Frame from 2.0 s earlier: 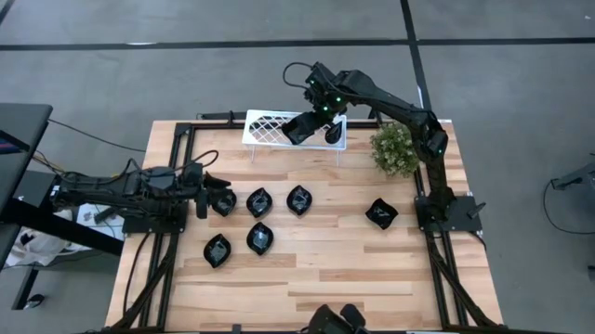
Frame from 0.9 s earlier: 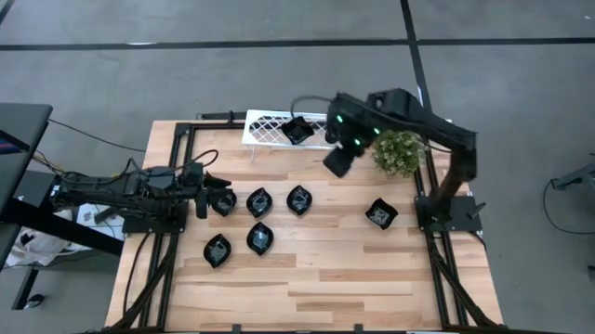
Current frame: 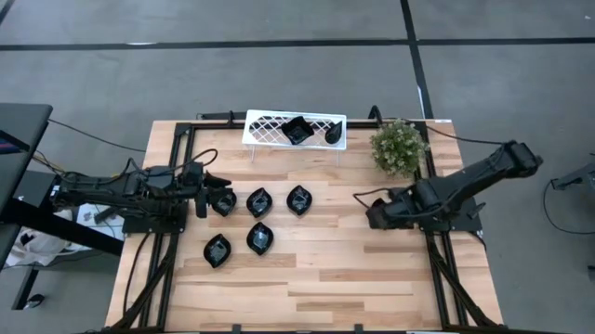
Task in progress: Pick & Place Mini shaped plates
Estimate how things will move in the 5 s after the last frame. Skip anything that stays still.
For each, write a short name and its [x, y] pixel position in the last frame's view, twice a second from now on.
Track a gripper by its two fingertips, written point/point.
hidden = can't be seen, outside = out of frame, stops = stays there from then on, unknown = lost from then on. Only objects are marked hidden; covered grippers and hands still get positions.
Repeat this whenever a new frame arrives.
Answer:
black square mini plate: [381, 213] [381, 213] [381, 213] [381, 213] [381, 213] [381, 213] [380, 213] [378, 214] [355, 210] [330, 156] [298, 119]
right gripper: [381, 220]/[377, 212] [385, 221]/[380, 212] [386, 221]/[381, 212] [386, 221]/[381, 213] [386, 221]/[381, 214] [385, 219]/[382, 214] [384, 218]/[381, 214] [382, 219]/[380, 215] [362, 212]/[361, 208] [337, 160]/[337, 155] [303, 123]/[305, 118]

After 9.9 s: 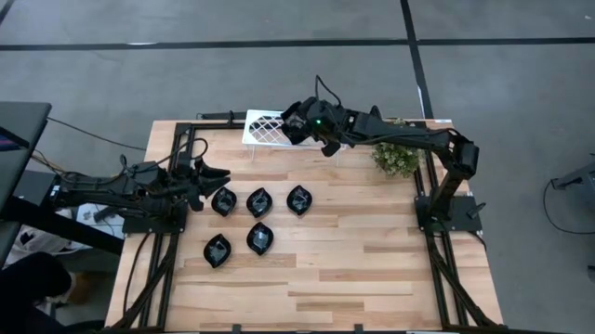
left gripper: [231, 172]/[231, 179] [231, 171]/[231, 179] [231, 171]/[231, 179] [231, 171]/[230, 178] [231, 171]/[230, 178] [230, 170]/[229, 178] [230, 170]/[229, 177] [228, 165]/[228, 173] [226, 161]/[227, 169] stops
right gripper: [297, 122]/[297, 118] [297, 127]/[297, 122] [297, 128]/[297, 123] [295, 131]/[296, 126] [292, 130]/[293, 124] [296, 121]/[297, 114] [304, 110]/[305, 102] [305, 100]/[303, 91] [300, 107]/[296, 100] [295, 116]/[290, 111] [292, 116]/[288, 112]

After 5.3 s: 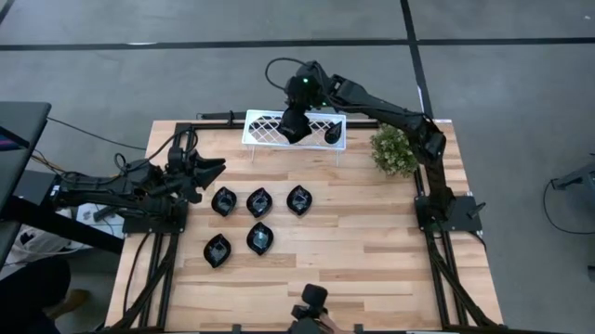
right gripper: [293, 115]/[288, 111] [293, 114]/[288, 110] [293, 117]/[289, 113] [294, 118]/[290, 114] [295, 122]/[290, 118] [296, 122]/[291, 118] [296, 134]/[291, 130] [293, 163]/[288, 159] [291, 192]/[287, 188] [303, 202]/[299, 198] [326, 201]/[322, 197]

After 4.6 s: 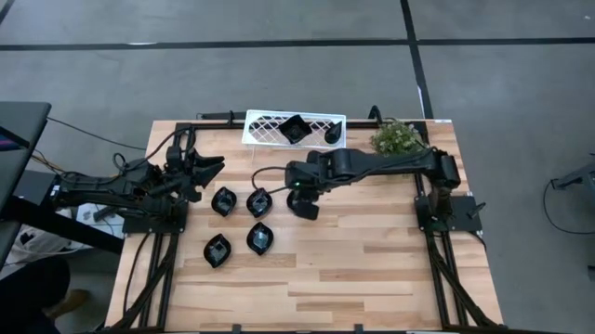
right gripper: [305, 204]/[301, 199] [332, 201]/[327, 196] [343, 200]/[339, 194] [332, 202]/[328, 195] [322, 205]/[318, 196] [314, 207]/[310, 199] [307, 209]/[303, 201] [306, 208]/[302, 201] [304, 207]/[301, 201] [303, 207]/[300, 202] [301, 212]/[298, 207]

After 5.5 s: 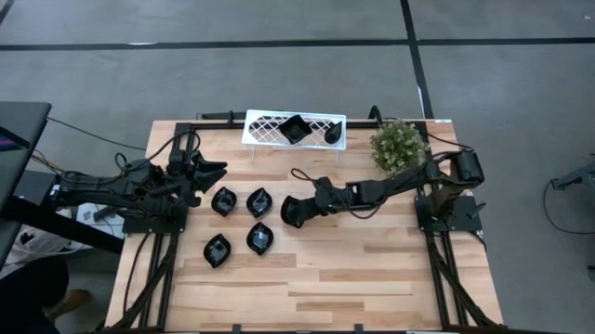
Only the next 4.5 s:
black leaf-shaped mini plate: [293, 212] [281, 206] [277, 179] [275, 174] [273, 168] [270, 168] stops
left gripper: [228, 163]/[227, 172] [228, 164]/[227, 172] [247, 180]/[248, 188] [252, 175]/[254, 182] [257, 170]/[260, 177] [258, 168]/[260, 176] [255, 163]/[260, 172] [255, 162]/[259, 171] stops
right gripper: [298, 216]/[296, 212] [287, 210]/[285, 205] [284, 178]/[283, 173] [281, 173]/[281, 169] [279, 168]/[279, 164] [277, 168]/[277, 164] stops

